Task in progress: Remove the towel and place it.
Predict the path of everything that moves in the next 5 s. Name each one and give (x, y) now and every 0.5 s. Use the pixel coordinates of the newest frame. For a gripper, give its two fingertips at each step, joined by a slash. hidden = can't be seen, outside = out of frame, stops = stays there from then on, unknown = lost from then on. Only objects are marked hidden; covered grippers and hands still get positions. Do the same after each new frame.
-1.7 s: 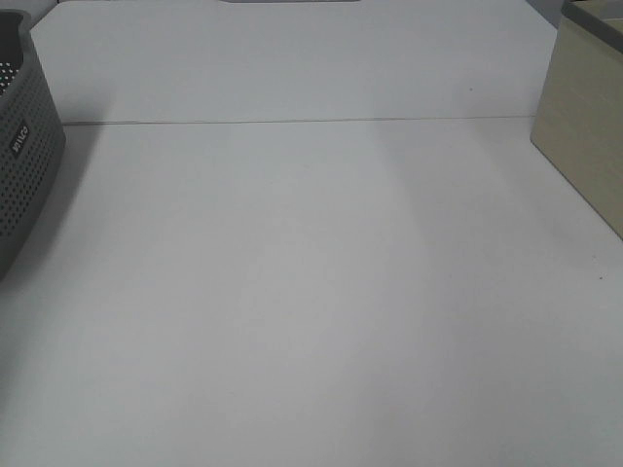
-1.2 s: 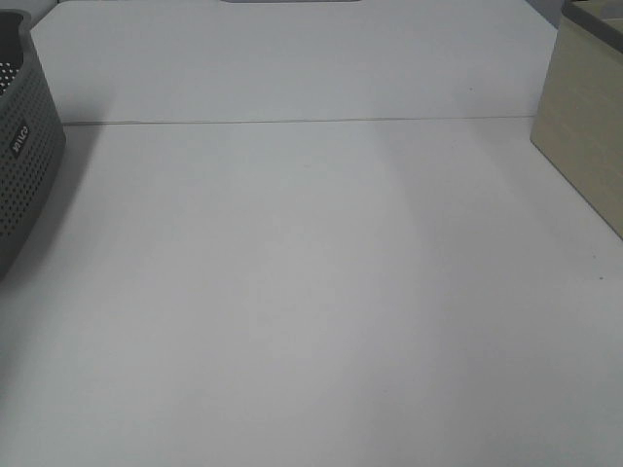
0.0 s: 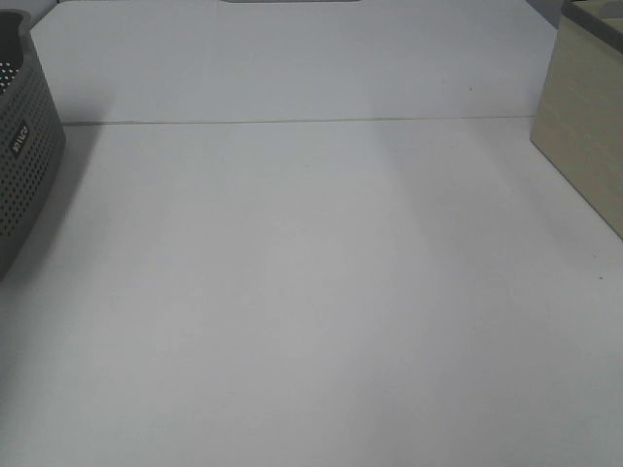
blue towel: hidden hidden hidden hidden (77, 59) (169, 72) (186, 72) (203, 77) (213, 81) (225, 85) (226, 86)
right gripper: outside outside outside outside outside outside (497, 191)/(547, 136) (391, 141)/(414, 107) (342, 111)/(358, 90) (298, 105)/(310, 93) (298, 131)/(302, 125)

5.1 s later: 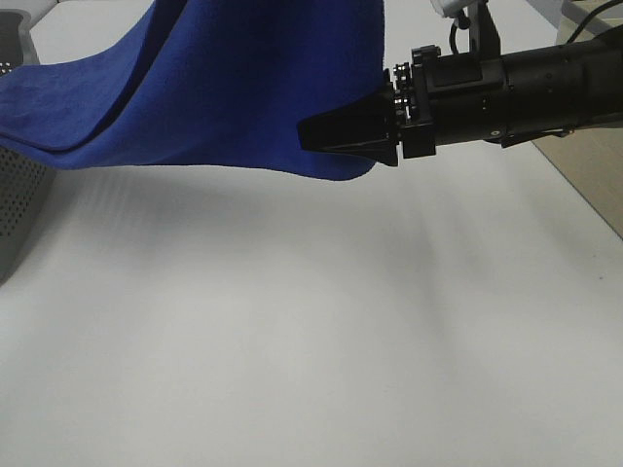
blue towel: (226, 86) (234, 94) (243, 102) (287, 116) (357, 124) (353, 109) (349, 102) (334, 84) (321, 76) (313, 71) (309, 68)
right gripper: (299, 134)/(302, 129) (327, 121)/(329, 116) (356, 107)/(357, 102) (402, 77)/(402, 72) (452, 38)/(451, 33) outside outside outside outside outside outside

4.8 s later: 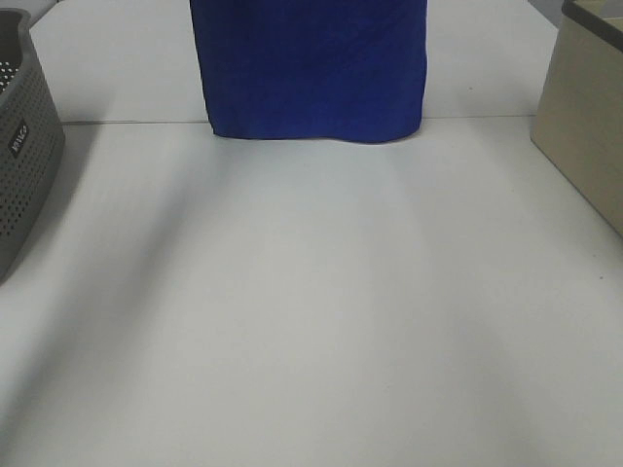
blue towel: (311, 66) (307, 71) (307, 79) (311, 85) (317, 95) (323, 104) (326, 141) (326, 221) (316, 282) (315, 318) (314, 331)
left gripper: outside outside outside outside outside outside (90, 98)/(85, 102) (53, 246)/(48, 251) (45, 383)/(39, 389) outside outside
right gripper: outside outside outside outside outside outside (506, 73)/(511, 77) (525, 196)/(531, 202) (539, 314)/(545, 321) (563, 414)/(569, 421) outside

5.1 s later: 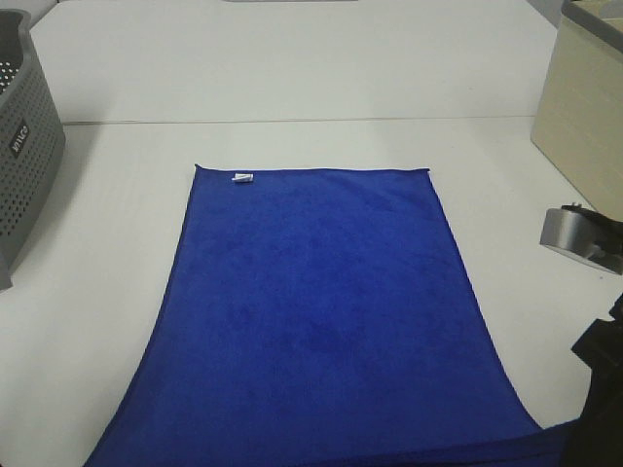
blue towel: (313, 333) (318, 334) (321, 333) (321, 333) (321, 333) (348, 325) stops
left gripper: outside outside outside outside outside outside outside outside outside (72, 416)/(1, 415) (66, 331)/(3, 334)
right gripper: outside outside outside outside outside outside outside outside outside (582, 325)/(621, 340) (567, 227)/(621, 247)

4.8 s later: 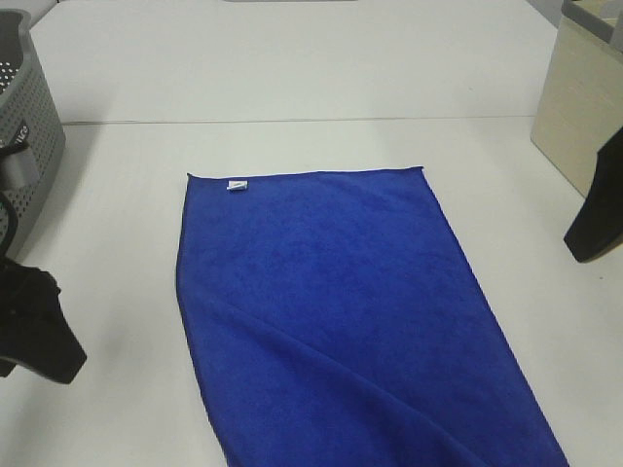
left gripper: (77, 372)/(4, 375) (51, 270)/(1, 274) (53, 195)/(8, 201) (110, 166)/(55, 176) (157, 160)/(110, 171) (177, 167)/(136, 178) (185, 180)/(146, 190) (189, 184)/(150, 195) (204, 186)/(164, 195) (222, 189)/(185, 197) (228, 192)/(208, 196)
right gripper: (572, 251)/(621, 270) (558, 192)/(617, 213) (539, 137)/(599, 159) (512, 112)/(565, 134) (471, 131)/(521, 144) (434, 156)/(484, 160) (421, 167)/(469, 168) (416, 173)/(462, 175) (405, 177)/(450, 180) (391, 179)/(432, 181) (391, 182)/(416, 179)

